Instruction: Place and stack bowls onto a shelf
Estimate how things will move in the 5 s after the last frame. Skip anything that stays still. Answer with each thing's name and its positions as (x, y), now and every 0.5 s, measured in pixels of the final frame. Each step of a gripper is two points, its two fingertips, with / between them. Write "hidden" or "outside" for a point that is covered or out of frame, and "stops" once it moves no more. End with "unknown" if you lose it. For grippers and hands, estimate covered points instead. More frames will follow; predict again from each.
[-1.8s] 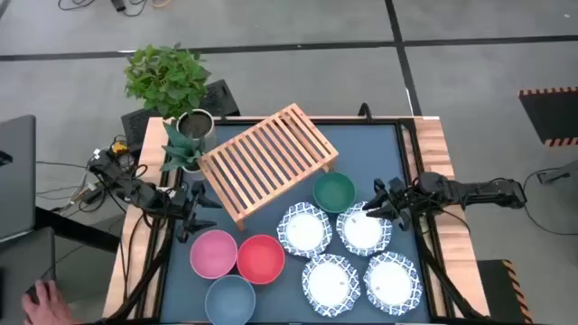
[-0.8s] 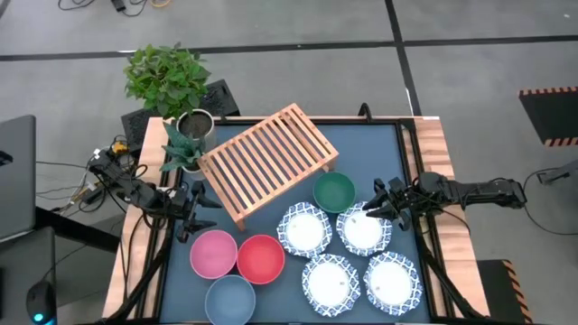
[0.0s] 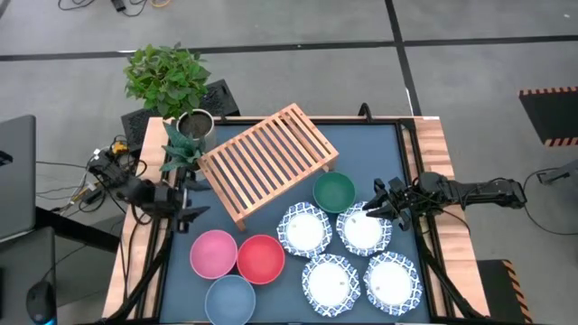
pink bowl: (213, 254) (213, 254) (213, 254) (213, 254) (213, 254) (213, 254) (213, 254) (206, 255) (200, 257) (211, 238) (225, 188)
robot's left gripper: (211, 190)/(209, 208) (196, 178)/(193, 196) (189, 166)/(188, 184) (202, 168)/(198, 181) (219, 210)/(218, 224) (209, 222)/(213, 236) (203, 227)/(207, 241) (199, 236)/(200, 239) (194, 238)/(194, 238) (201, 229)/(201, 229) (207, 175)/(207, 175)
robot's right gripper: (366, 215)/(363, 209) (366, 215)/(363, 209) (363, 208)/(361, 202) (363, 206)/(360, 200) (362, 198)/(360, 193) stops

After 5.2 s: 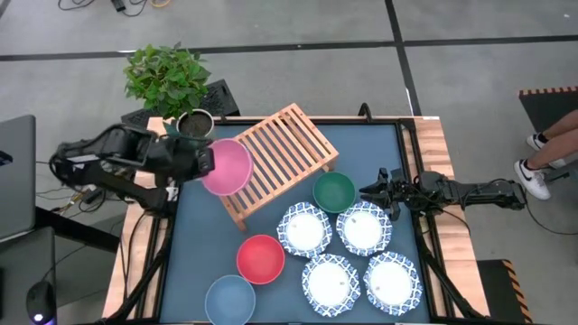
pink bowl: (226, 167) (241, 165) (270, 162) (276, 143) (269, 144) (272, 150) (279, 150) stops
robot's left gripper: (209, 173)/(209, 173) (224, 170)/(224, 170) (255, 165)/(255, 165) (261, 147)/(261, 147) (253, 149)/(253, 149) (256, 151)/(256, 151) (260, 146)/(266, 146) (261, 143)/(270, 145) (254, 131)/(262, 135) (248, 157)/(254, 165) (299, 188)/(300, 201)

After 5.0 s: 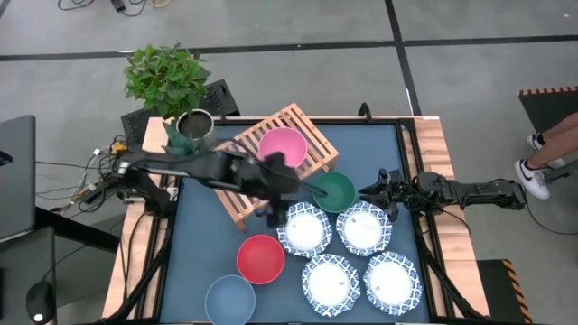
robot's left gripper: (299, 188)/(300, 201) (321, 189)/(320, 201) (331, 192)/(330, 203) (331, 195)/(330, 206) (334, 201)/(331, 212) (331, 201)/(329, 212) (326, 205)/(324, 212) (333, 206)/(333, 206) (330, 216)/(330, 216) (332, 217)/(332, 217) (331, 224)/(331, 224)
robot's right gripper: (360, 198)/(359, 192) (360, 198)/(359, 192) (360, 198)/(359, 192) (360, 198)/(359, 192) (360, 198)/(359, 192) (360, 198)/(359, 192) (360, 198)/(359, 193) (360, 198)/(359, 193) (360, 198)/(359, 192) (360, 198)/(359, 192) (370, 181)/(368, 174)

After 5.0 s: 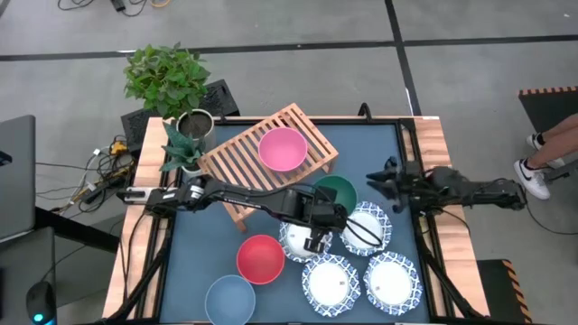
green bowl: (335, 196) (317, 183) (281, 128) (278, 131) (278, 134) (280, 137) (282, 140) (280, 141) stops
robot's left gripper: (331, 224)/(331, 224) (317, 211)/(317, 211) (285, 157)/(285, 157) (284, 159)/(284, 159) (283, 161)/(283, 161) (284, 165)/(284, 165) (283, 167)/(283, 167) (283, 168)/(283, 168) (283, 167)/(283, 169) (284, 160)/(283, 172) (284, 159)/(283, 173)
robot's right gripper: (370, 181)/(368, 174) (382, 149)/(385, 144) (376, 156)/(379, 151) stops

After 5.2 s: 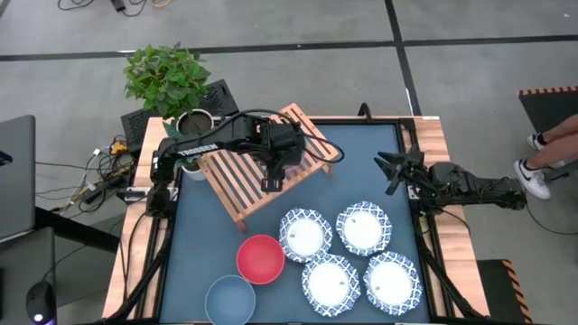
robot's left gripper: (284, 159)/(283, 173) (283, 157)/(282, 171) (282, 153)/(282, 167) (282, 145)/(283, 159) (280, 134)/(283, 149) (266, 136)/(276, 150) (254, 158)/(266, 169) (295, 210)/(298, 227) (287, 175)/(293, 192) (273, 155)/(282, 167) (270, 152)/(279, 163)

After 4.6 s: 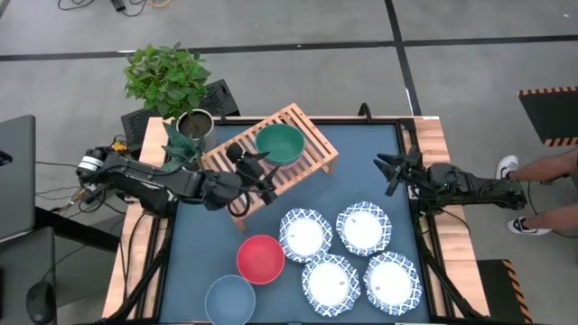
robot's left gripper: (272, 153)/(280, 164) (268, 148)/(277, 160) (265, 146)/(274, 157) (272, 154)/(279, 168) (269, 212)/(268, 227) (247, 250)/(245, 263) (214, 250)/(218, 262) (217, 246)/(220, 258) (222, 237)/(225, 249) (226, 229)/(230, 240) (219, 242)/(223, 252)

